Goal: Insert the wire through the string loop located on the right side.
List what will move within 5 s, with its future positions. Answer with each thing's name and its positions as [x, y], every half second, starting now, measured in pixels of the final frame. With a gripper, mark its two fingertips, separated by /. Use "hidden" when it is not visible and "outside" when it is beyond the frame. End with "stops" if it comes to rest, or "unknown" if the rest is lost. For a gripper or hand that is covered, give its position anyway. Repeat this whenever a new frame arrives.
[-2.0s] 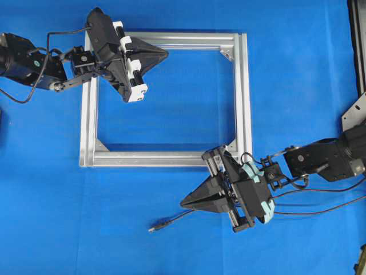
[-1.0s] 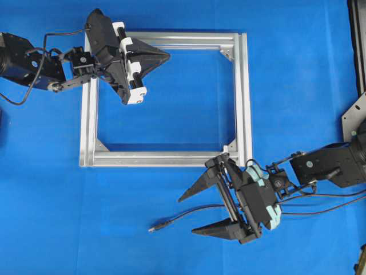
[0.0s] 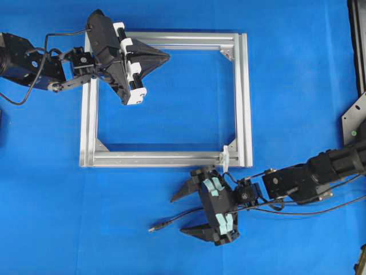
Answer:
black wire with USB plug: [257, 211] [257, 211] [257, 211] [258, 210] [258, 210] [259, 209] [259, 209] [259, 209] [270, 211] [293, 208] [305, 195]
robot's right gripper: [180, 235]/[171, 201] [177, 229]/[172, 208] [179, 217]/[179, 216] [180, 218]/[179, 217] [183, 212]/[183, 212] [183, 212]/[183, 212] [183, 212]/[183, 212] [184, 212]/[183, 211] [192, 209]/[191, 208] [244, 194]/[244, 193] [277, 182]/[276, 181]

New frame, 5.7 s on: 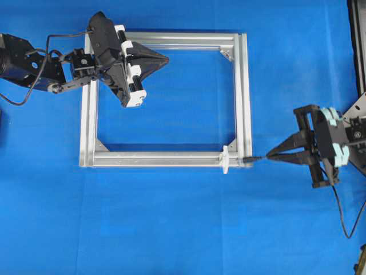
black wire with USB plug: [323, 177] [322, 176] [321, 174] [320, 174] [316, 175] [304, 178] [292, 180] stops
robot's left gripper: [167, 62]/[168, 64] [167, 62]/[168, 64] [167, 62]/[168, 64] [167, 63]/[168, 65] [168, 63]/[168, 65] [167, 63]/[168, 65] [167, 63]/[168, 65] [169, 68]/[169, 70] [163, 124]/[163, 127] [155, 159]/[155, 162] [203, 159]/[202, 162]
robot's right gripper: [270, 158]/[270, 157] [269, 152]/[269, 151] [269, 152]/[269, 151] [269, 153]/[269, 152] [268, 152]/[267, 152] [243, 156]/[243, 156] [230, 158]/[230, 157] stops

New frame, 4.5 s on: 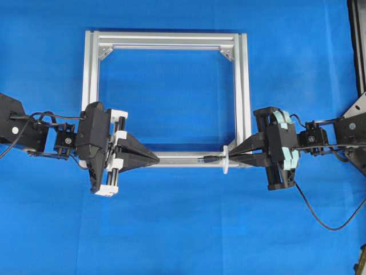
black wire with USB plug: [292, 180] [292, 180] [292, 180] [292, 180] [292, 180] [292, 180] [291, 181] [291, 182] [286, 181] [268, 177] [233, 171]
robot's left gripper: [155, 160]/[155, 162] [200, 159]/[200, 162] [216, 160]/[216, 163] [217, 142]/[215, 181] [212, 145]/[211, 181] [212, 145]/[211, 181] [211, 155]/[211, 171] [211, 159]/[211, 165] [211, 159]/[211, 164] [182, 156]/[182, 162] [118, 151]/[117, 157]
robot's right gripper: [230, 158]/[230, 157] [230, 158]/[230, 157] [230, 158]/[230, 157] [230, 158]/[229, 157] [230, 158]/[229, 157] [230, 158]/[230, 157] [230, 158]/[230, 157] [230, 160]/[230, 156] [233, 177]/[229, 139] stops

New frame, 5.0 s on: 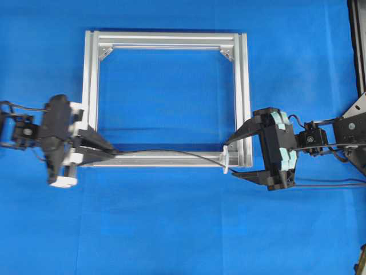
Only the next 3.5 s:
black wire with USB plug: [231, 171] [224, 170] [221, 169] [224, 168] [228, 168] stops
robot's left gripper: [114, 151]/[113, 156] [88, 150]/[87, 156] [87, 148]/[85, 159] [88, 136]/[81, 170] [88, 124]/[82, 161] [85, 121]/[79, 158] stops
robot's right gripper: [233, 177]/[228, 139] [233, 177]/[228, 139] [233, 177]/[228, 139] [233, 177]/[228, 139] [239, 176]/[233, 135] [242, 171]/[237, 129] stops

